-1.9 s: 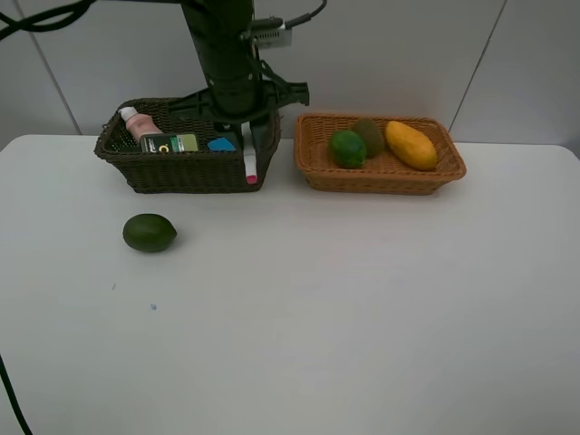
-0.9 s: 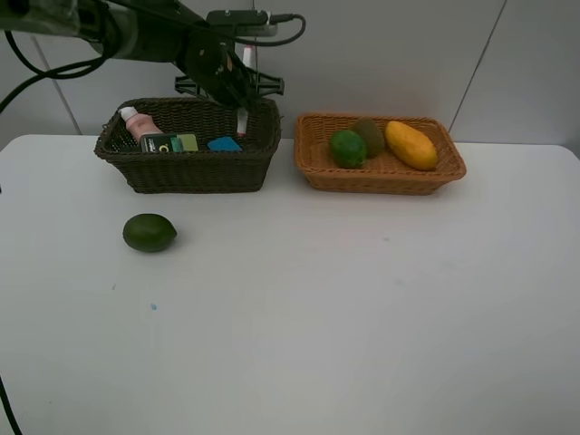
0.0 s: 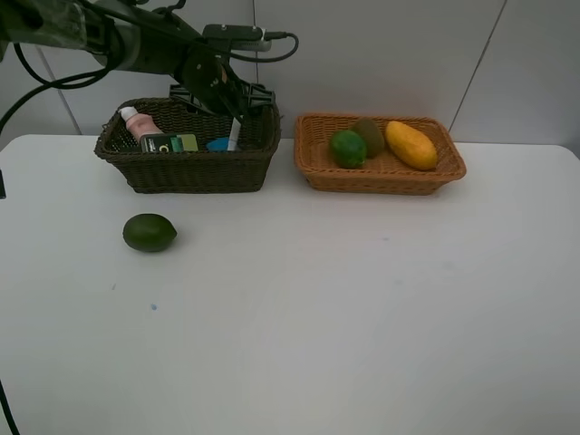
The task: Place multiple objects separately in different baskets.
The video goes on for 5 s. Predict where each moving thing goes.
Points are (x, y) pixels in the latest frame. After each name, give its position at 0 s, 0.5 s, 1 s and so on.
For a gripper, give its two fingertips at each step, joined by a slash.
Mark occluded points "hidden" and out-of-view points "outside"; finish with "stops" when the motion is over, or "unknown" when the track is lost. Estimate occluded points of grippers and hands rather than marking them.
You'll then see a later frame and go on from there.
black robot gripper: (216, 115)/(259, 121) (213, 115)/(260, 121) (199, 102)/(252, 107) (184, 116)/(230, 126) (166, 147)/(198, 165) (146, 180)/(164, 202) (145, 209)/(162, 232) (141, 230)/(155, 254) (141, 231)/(155, 255) (143, 229)/(151, 250) (145, 226)/(147, 245)

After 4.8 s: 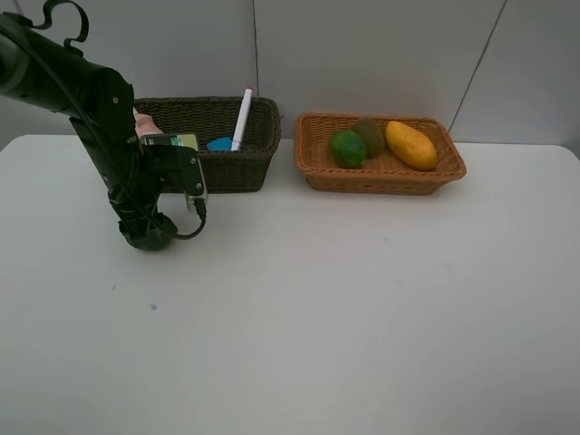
dark green oval fruit: (150, 232) (151, 231) (149, 224) (144, 207) (214, 154) (322, 85) (334, 113) (335, 138) (333, 153) (331, 159) (331, 159)
black robot gripper: (145, 227)/(148, 247) (146, 223)/(146, 242) (146, 214)/(144, 231) (143, 197)/(141, 211) (209, 147)/(220, 154) (309, 81)/(341, 81) (324, 119)/(357, 118) (326, 144)/(355, 138) (324, 155)/(358, 146) (323, 151)/(362, 139) (324, 138)/(361, 125)

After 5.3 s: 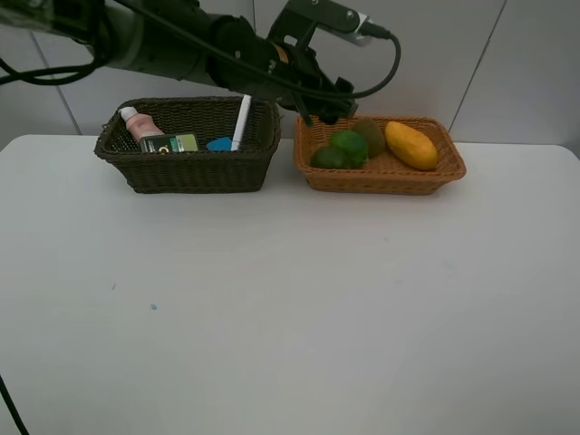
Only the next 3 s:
black robot gripper: (308, 124)/(349, 115) (189, 142)/(233, 122) (9, 227)/(43, 212) outside outside outside outside

